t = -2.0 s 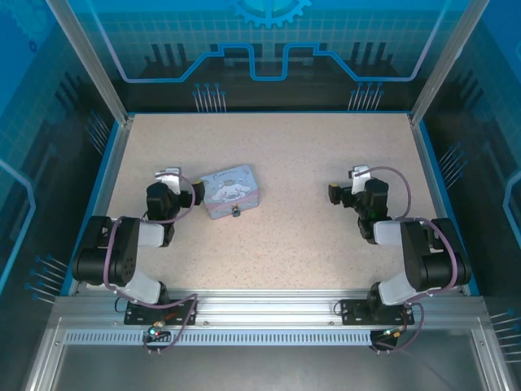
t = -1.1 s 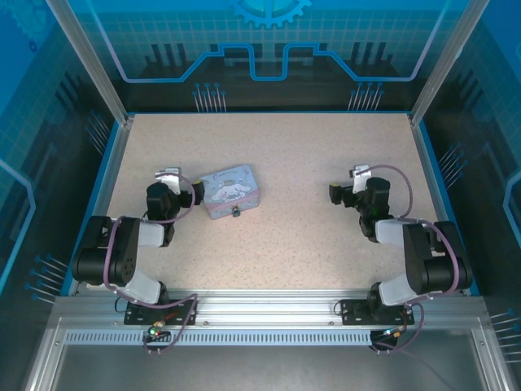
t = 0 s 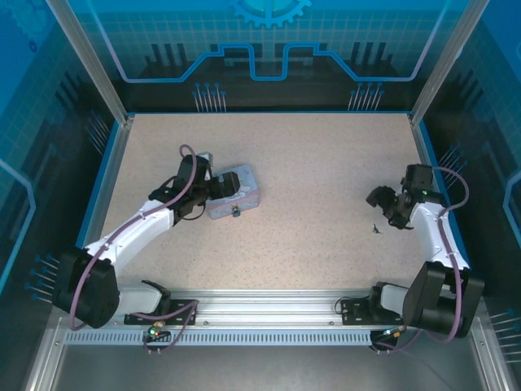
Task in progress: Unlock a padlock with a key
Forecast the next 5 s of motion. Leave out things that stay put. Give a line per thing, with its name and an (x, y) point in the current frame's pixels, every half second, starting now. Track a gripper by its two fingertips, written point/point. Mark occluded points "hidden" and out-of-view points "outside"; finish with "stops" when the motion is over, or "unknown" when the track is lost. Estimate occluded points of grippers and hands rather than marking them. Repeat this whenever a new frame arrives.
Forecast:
light blue cartoon tin box: (230, 191) (230, 191) (230, 191) (230, 191) (230, 191) (235, 190) (248, 185) (261, 179) stops
small metal padlock: (236, 212) (236, 212) (236, 212) (236, 212) (236, 212) (240, 211) (251, 206) (263, 200) stops
small keys on a ring: (376, 230) (376, 230) (376, 230) (368, 232) (350, 234) (338, 236) stops
robot's left gripper: (205, 183)/(232, 178) (215, 173)/(242, 170) (215, 177)/(242, 173) (210, 182)/(238, 176) (199, 183)/(225, 174) (199, 194)/(225, 186) (227, 185)/(251, 177) (226, 179)/(251, 171) (213, 179)/(239, 170) stops
robot's right gripper: (375, 200)/(392, 216) (371, 212)/(383, 226) (372, 215)/(384, 229) (362, 214)/(375, 228) (342, 218)/(355, 230) (323, 222)/(338, 234) (333, 217)/(346, 225) (329, 226)/(337, 227) (332, 228)/(340, 229) (332, 231)/(341, 232) (331, 236)/(340, 237)

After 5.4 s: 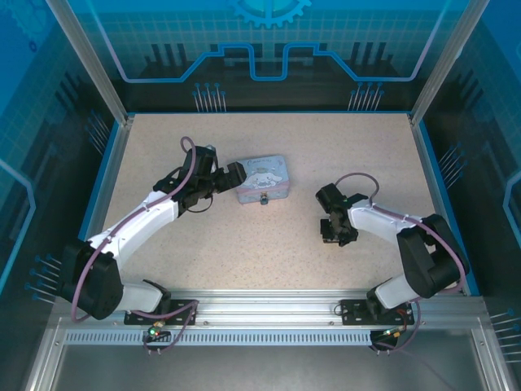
small keys on a ring: (335, 238) hidden hidden (290, 218) (289, 219) (287, 221) (287, 222) (287, 221) (287, 211) (284, 198) (281, 186)
robot's left gripper: (213, 179)/(239, 170) (212, 182)/(238, 173) (218, 189)/(241, 178) (237, 196)/(256, 184) (265, 202)/(277, 195) (282, 211)/(291, 206) (286, 211)/(290, 209) (289, 210)/(289, 210) (287, 194)/(287, 194) (282, 176)/(282, 176) (276, 173)/(276, 173)
robot's right gripper: (332, 237)/(339, 237) (335, 234)/(336, 234) (323, 221)/(323, 221) (296, 221)/(297, 220) (289, 222)/(289, 222) (289, 223)/(289, 223) (289, 223)/(290, 223) (289, 222)/(291, 222) (302, 211)/(313, 212) (303, 191)/(316, 203) (298, 174)/(307, 187)

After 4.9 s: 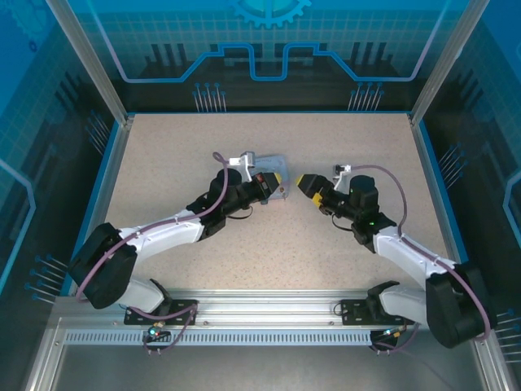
small keys on a ring: (282, 187) (281, 182) (279, 179) (278, 178) (277, 178) (275, 177) (274, 178) (279, 183) stops
robot's left gripper: (277, 173)/(277, 173) (274, 169)/(274, 169) (272, 165)/(272, 165) (271, 165)/(271, 165) (270, 165)/(270, 164) (269, 164)/(269, 164) (268, 164)/(268, 163) (259, 168)/(267, 161) (271, 176)/(279, 173) (274, 177)/(279, 176) (279, 175)/(279, 175)
robot's right gripper: (300, 177)/(310, 190) (289, 168)/(292, 174) (283, 169)/(285, 174) (282, 170)/(284, 175) (280, 171)/(281, 176) (279, 173)/(280, 176) (278, 176)/(278, 176) (285, 182)/(285, 182) stops

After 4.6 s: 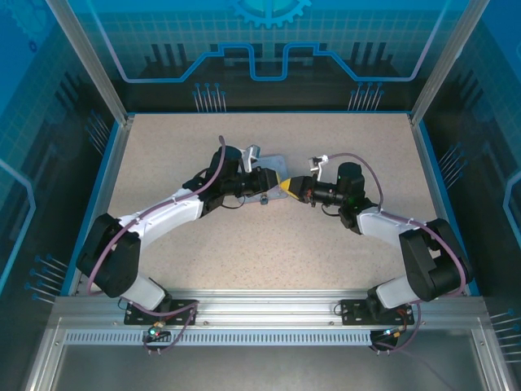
robot's left gripper: (275, 177)/(279, 176) (279, 174)/(280, 174) (275, 176)/(275, 176) (274, 169)/(274, 169) (272, 166)/(272, 166) (270, 165)/(270, 165) (271, 165)/(271, 165) (270, 165)/(270, 165) (272, 168)/(272, 168) (269, 173)/(274, 168) (246, 170)/(265, 160)
robot's right gripper: (283, 182)/(283, 183) (283, 181)/(284, 184) (292, 173)/(294, 178) (282, 170)/(284, 176) (280, 170)/(281, 174) (278, 170)/(278, 174) (278, 171)/(278, 173) (278, 172)/(278, 172) (280, 176)/(280, 176) (281, 179)/(281, 179) (291, 185)/(291, 185)

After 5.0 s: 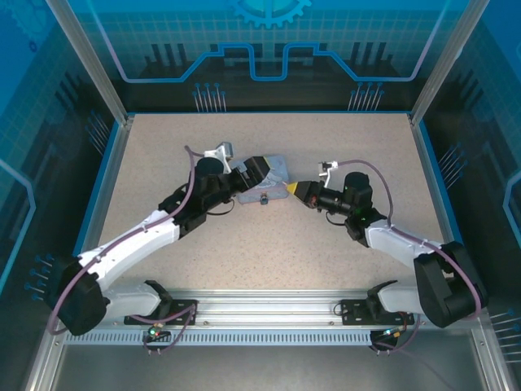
small keys on a ring: (287, 187) (291, 195) (289, 185) (284, 176) (278, 169) (276, 168) (275, 169) stops
robot's left gripper: (245, 170)/(265, 160) (228, 164)/(255, 157) (226, 174)/(253, 169) (248, 198)/(272, 198) (255, 204)/(277, 207) (257, 203)/(279, 209) (255, 199)/(278, 205) (263, 195)/(286, 201) (264, 193)/(287, 197) stops
robot's right gripper: (291, 185)/(291, 185) (296, 192)/(296, 193) (297, 174)/(297, 174) (289, 161)/(290, 161) (281, 168)/(281, 168) (278, 166)/(279, 167) (278, 169)/(278, 169) (276, 173)/(276, 173) stops

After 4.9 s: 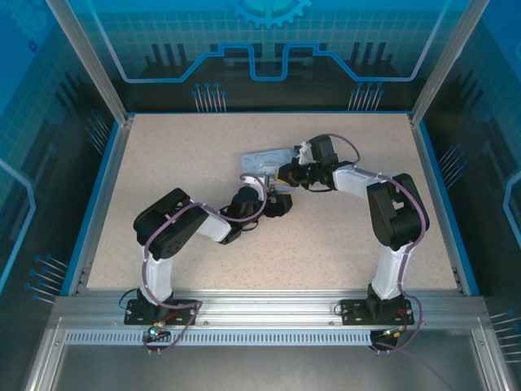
light blue cartoon tin box: (268, 172) (268, 172) (269, 172) (269, 170) (270, 168) (271, 165) (272, 163) (273, 162) stops
small metal padlock: (272, 193) (272, 193) (272, 193) (272, 191) (273, 190) hidden hidden hidden (275, 181) stops
small keys on a ring: (274, 174) (279, 170) (285, 166) stops
robot's left gripper: (269, 191)/(290, 193) (265, 194)/(286, 196) (264, 193)/(286, 196) (266, 188)/(289, 194) (264, 190)/(288, 197) (272, 186)/(295, 192) (274, 182)/(296, 185) (275, 182)/(296, 184) (276, 180)/(295, 180) stops
robot's right gripper: (277, 175)/(277, 176) (285, 163)/(285, 163) (288, 163)/(289, 164) (288, 165)/(288, 165) (288, 165)/(288, 166) stops

